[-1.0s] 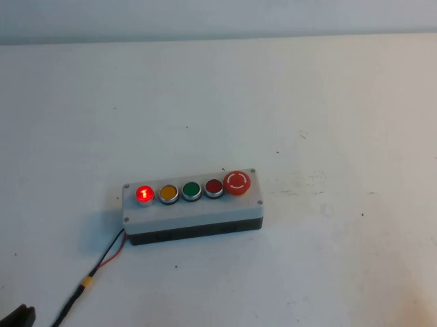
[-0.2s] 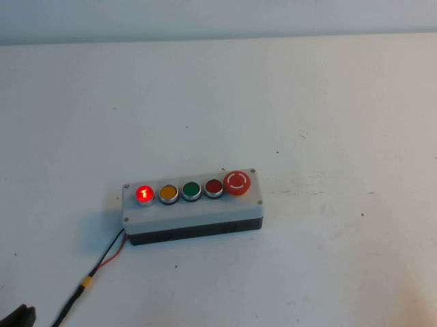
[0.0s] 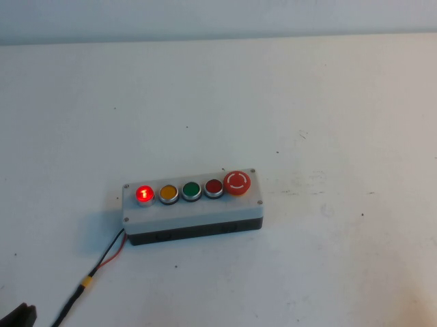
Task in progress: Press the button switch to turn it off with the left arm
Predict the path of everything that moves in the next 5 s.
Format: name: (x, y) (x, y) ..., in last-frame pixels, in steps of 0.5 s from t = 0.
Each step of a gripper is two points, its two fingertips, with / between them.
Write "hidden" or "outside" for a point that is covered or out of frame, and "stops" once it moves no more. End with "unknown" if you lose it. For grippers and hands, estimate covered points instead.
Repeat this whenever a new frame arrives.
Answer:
robot's left gripper: (27, 316)/(27, 316) (12, 277)/(12, 277) (60, 259)/(60, 259) (130, 200)/(130, 200) (145, 192)/(145, 192) (148, 186)/(148, 186) (147, 185)/(147, 185) (95, 152)/(95, 152) (54, 225)/(54, 225) (16, 206)/(16, 206) (6, 287)/(6, 287)

